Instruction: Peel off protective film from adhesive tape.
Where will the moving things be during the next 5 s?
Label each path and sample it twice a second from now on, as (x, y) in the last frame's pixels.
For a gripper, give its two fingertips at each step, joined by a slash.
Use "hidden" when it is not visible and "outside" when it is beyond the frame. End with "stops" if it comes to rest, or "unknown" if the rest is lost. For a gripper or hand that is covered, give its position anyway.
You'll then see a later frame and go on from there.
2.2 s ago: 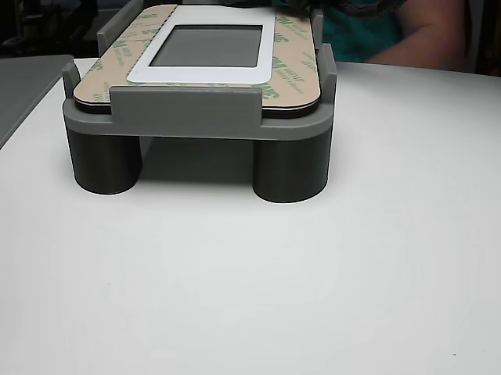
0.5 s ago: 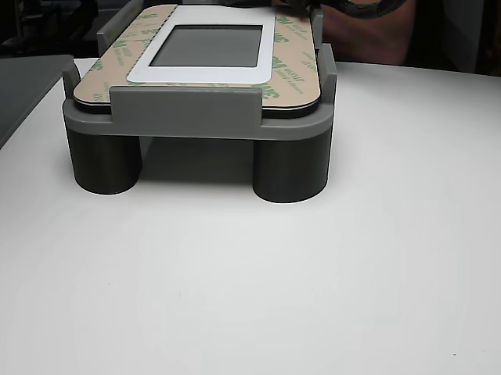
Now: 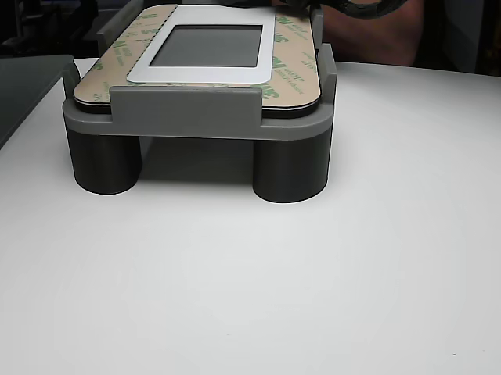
left gripper: outside outside outside outside outside (193, 8)/(198, 4) (196, 12)/(201, 7) (198, 16)/(204, 9) stops

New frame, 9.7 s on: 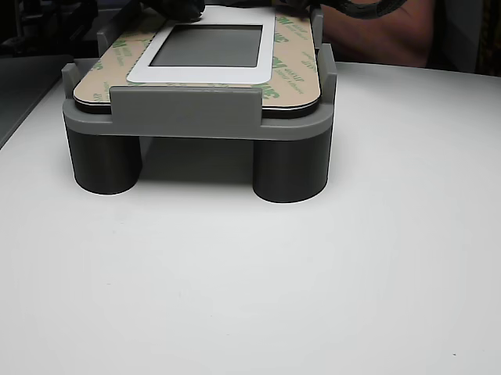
left gripper: (197, 19)/(203, 11) (193, 15)/(199, 8) (189, 11)/(195, 5) (193, 12)/(198, 5) (198, 13)/(203, 7) (201, 15)/(207, 8) (197, 15)/(203, 8) stops

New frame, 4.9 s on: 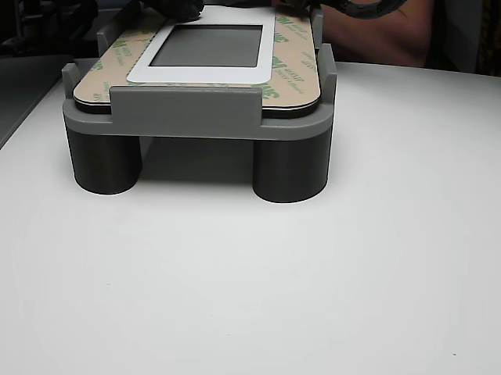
left gripper: (196, 19)/(202, 10) (198, 18)/(204, 10) (197, 18)/(204, 10) (195, 19)/(201, 10) (194, 19)/(200, 10) (191, 18)/(196, 9) (190, 17)/(196, 9) (190, 15)/(195, 8) stops

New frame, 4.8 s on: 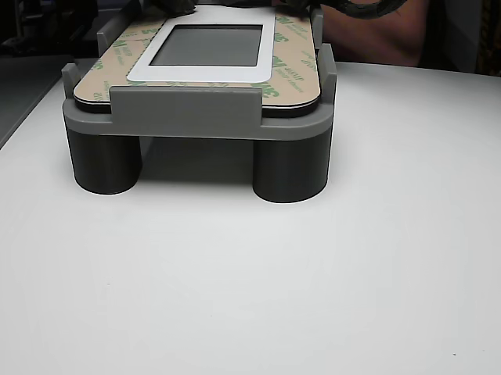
left gripper: (190, 12)/(195, 5) (188, 10)/(192, 4) (186, 9)/(189, 2) (188, 10)/(192, 3) (190, 11)/(194, 4) (186, 10)/(191, 3) (179, 8)/(183, 2) (172, 5)/(176, 2) (173, 9)/(181, 4) stops

